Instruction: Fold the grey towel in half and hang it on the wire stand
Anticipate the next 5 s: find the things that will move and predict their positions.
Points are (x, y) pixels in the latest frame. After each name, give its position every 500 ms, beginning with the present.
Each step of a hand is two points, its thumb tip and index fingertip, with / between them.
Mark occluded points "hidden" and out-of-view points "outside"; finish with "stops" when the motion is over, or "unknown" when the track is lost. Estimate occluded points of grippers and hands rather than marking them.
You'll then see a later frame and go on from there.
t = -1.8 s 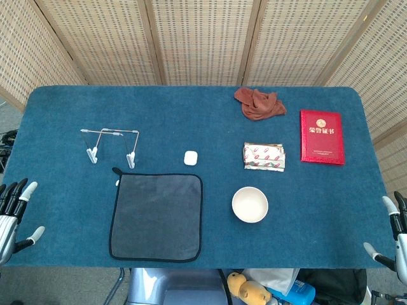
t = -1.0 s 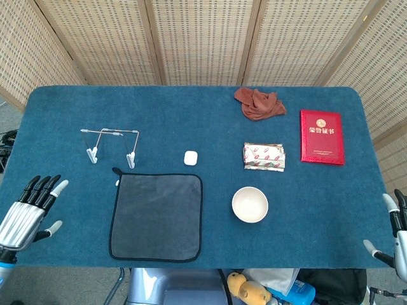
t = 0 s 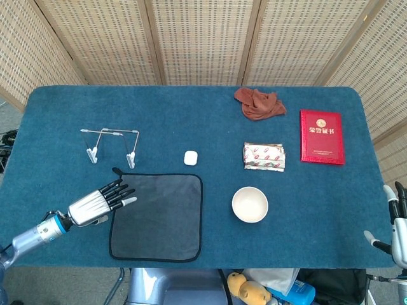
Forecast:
grey and blue towel: (157, 217) (157, 217) (157, 217) (157, 217) (157, 217) (157, 217) (158, 217) (161, 217) (167, 217) (172, 217) (176, 216)
left robot hand: (107, 218)/(135, 199) (110, 215)/(138, 196) (114, 215)/(141, 199) (118, 214)/(143, 201) (122, 212)/(136, 206) (123, 212)/(131, 209) (127, 210)/(133, 208) (139, 207)/(146, 205) (158, 208)/(165, 206) (175, 209)/(181, 207) (183, 208)/(189, 205)

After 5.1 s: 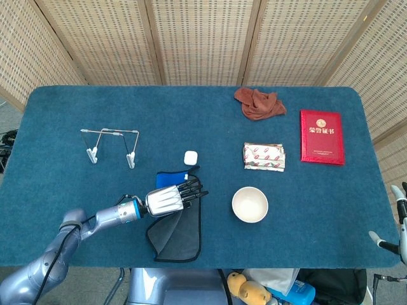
left robot hand: (184, 207)/(190, 205) (182, 209)/(203, 202) (166, 209)/(194, 200) (163, 206)/(192, 195) (162, 208)/(190, 197) (141, 226)/(157, 218) (132, 239)/(146, 230) (139, 237)/(152, 228) (143, 235)/(153, 228) (149, 232)/(156, 227) (160, 234)/(168, 230)

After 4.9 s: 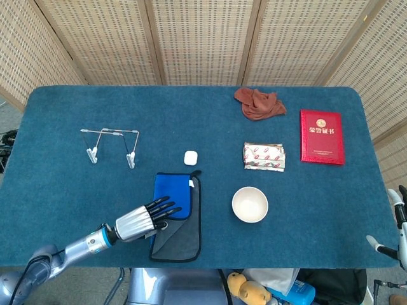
left robot hand: (156, 232)/(165, 227) (173, 242)/(181, 239) (181, 248)/(200, 243) (179, 230)/(205, 217) (166, 188)/(182, 168) (162, 180)/(173, 161) (159, 180)/(168, 163) (157, 180)/(166, 167) (156, 181)/(165, 169) (155, 183)/(159, 175) (155, 180)/(157, 174)

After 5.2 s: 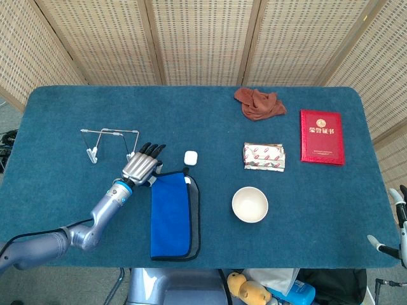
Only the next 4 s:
grey and blue towel: (175, 216) (166, 179) (147, 127) (124, 110) (105, 116) (96, 127) (90, 139) (100, 144) (104, 146)
left robot hand: (155, 178)/(158, 172) (151, 144)/(154, 139) (124, 106)/(126, 100) (95, 93)/(98, 86) (70, 101)/(72, 94) (56, 125)/(59, 117) (47, 151)/(51, 139) (58, 169)/(63, 136) (54, 180)/(54, 136)
right robot hand: (369, 236)/(390, 190) (370, 236)/(393, 190) (370, 237)/(392, 190) (366, 238)/(387, 191) (362, 239)/(381, 192) (362, 241)/(382, 193) (364, 243)/(385, 195) (365, 245)/(387, 197) (366, 247)/(388, 198)

